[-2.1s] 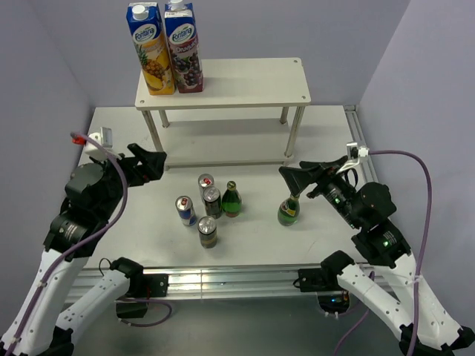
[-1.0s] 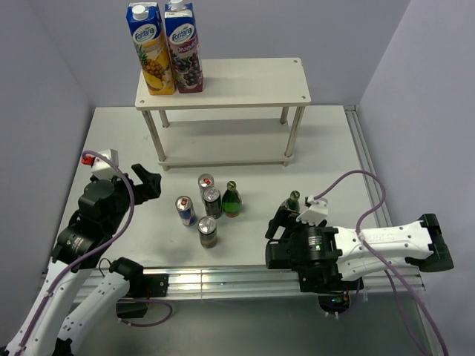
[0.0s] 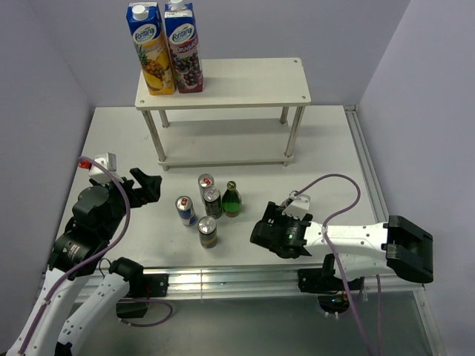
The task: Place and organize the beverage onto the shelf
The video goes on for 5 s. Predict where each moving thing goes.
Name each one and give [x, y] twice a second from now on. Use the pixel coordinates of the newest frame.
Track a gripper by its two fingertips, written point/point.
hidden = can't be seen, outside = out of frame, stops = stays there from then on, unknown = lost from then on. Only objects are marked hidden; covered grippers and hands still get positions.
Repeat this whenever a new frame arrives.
green Perrier bottle: [289, 208] [288, 208] [286, 203] [284, 198] [276, 194] [274, 171] [280, 98] [281, 59] stops
robot's right gripper: [269, 215]/[293, 223] [273, 208]/[297, 218] [275, 200]/[298, 210] [280, 196]/[298, 205] [267, 199]/[287, 205] [261, 179]/[283, 181] [267, 96]/[296, 100] [266, 62]/[293, 64] [265, 68]/[289, 70] [268, 70]/[291, 74] [266, 71]/[293, 76]

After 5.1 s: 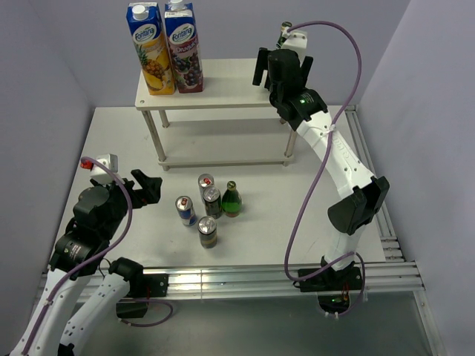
green bottle with red-marked base: [232, 200] [232, 200] [232, 200] [232, 200] [232, 200] [232, 199] [232, 197] [232, 196] [235, 168] [238, 119] [235, 67]
robot's right gripper: [264, 71]/[293, 76] [270, 75]/[300, 80] [249, 165]/[276, 157] [237, 222]/[258, 216] [225, 213]/[245, 207] [219, 200]/[239, 194] [219, 197]/[238, 192] [219, 194]/[235, 190] [231, 184]/[250, 181] [218, 107]/[243, 103] [218, 57]/[245, 55]

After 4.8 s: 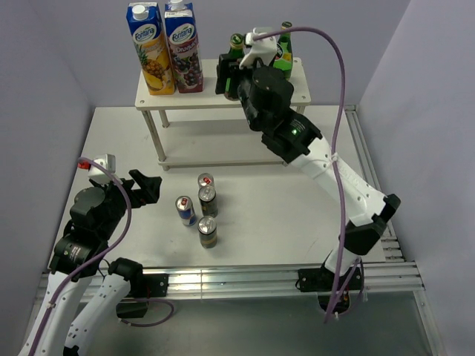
green bottle with red-marked base: [235, 69] [237, 64] [243, 60] stops
black can with yellow band: [208, 232] [208, 232] [208, 232] [208, 232] [208, 232] [208, 232] [208, 232] [208, 232] [221, 223] [250, 206] [264, 164]
robot's right gripper: [219, 65]/[246, 63] [226, 63]/[250, 60] [232, 57]/[256, 57] [230, 57]/[260, 59] [232, 63]/[262, 64] [224, 136]/[254, 130] [220, 255]/[240, 236] [203, 252]/[224, 236] [195, 230]/[209, 222] [234, 210]/[251, 206] [254, 163]/[270, 165]

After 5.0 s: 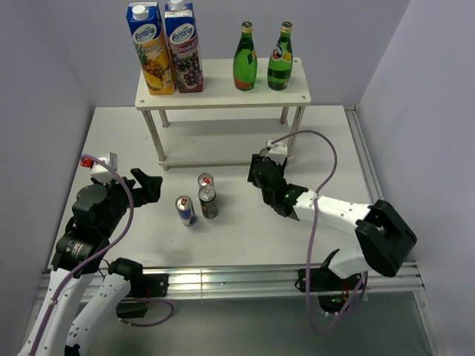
black can with yellow band: [264, 165] [268, 135] hidden hidden [271, 131] stops
black can with grey print: [209, 202] [209, 202] [209, 202] [209, 202] [209, 202] [209, 202] [209, 202] [209, 202] [210, 202] [224, 200] [243, 168]
robot's right gripper: [253, 166]/[270, 167] [257, 135]/[273, 137] [264, 132]/[279, 135] [265, 127]/[280, 131] [261, 127]/[283, 132] [258, 134]/[283, 139] [223, 191]/[248, 186] [210, 217]/[231, 206] [196, 208]/[218, 199] [213, 202]/[229, 197] [237, 168]/[255, 167]

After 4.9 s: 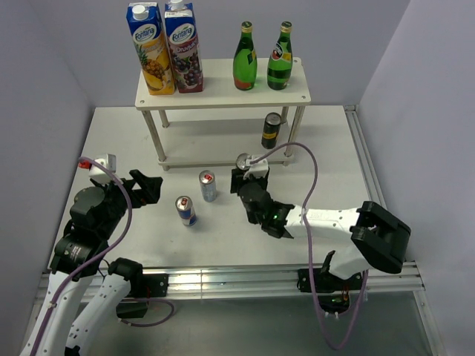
black can with grey print: [243, 171] [243, 141] [244, 131] stops
blue and silver Red Bull can: [186, 211] [186, 211] [186, 211] [186, 211] [186, 211] [186, 211] [186, 211] [186, 211] [186, 209] [182, 200] hidden
robot's left gripper: [134, 180]/[160, 178] [134, 180]/[160, 178] [134, 181]/[160, 178] [135, 181]/[160, 178] [139, 182]/[164, 178] [171, 190]/[197, 186] [182, 214]/[210, 210] [173, 227]/[201, 223] [176, 212]/[200, 206] [182, 200]/[196, 197] [172, 173]/[187, 169]
robot's right gripper: [235, 171]/[253, 170] [236, 137]/[253, 137] [238, 131]/[254, 133] [234, 132]/[257, 134] [234, 156]/[260, 158] [252, 197]/[277, 197] [266, 206]/[289, 208] [264, 208]/[288, 209] stops

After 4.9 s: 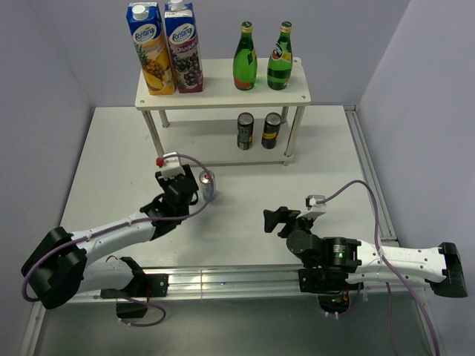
robot's left gripper: [173, 176]/[188, 172] [167, 142]/[181, 138] [175, 136]/[189, 133] [173, 134]/[187, 131] [170, 132]/[190, 128] [164, 148]/[188, 142] [183, 192]/[208, 188] [199, 206]/[222, 206] [196, 192]/[218, 190] [199, 181]/[213, 180] [192, 153]/[206, 150]

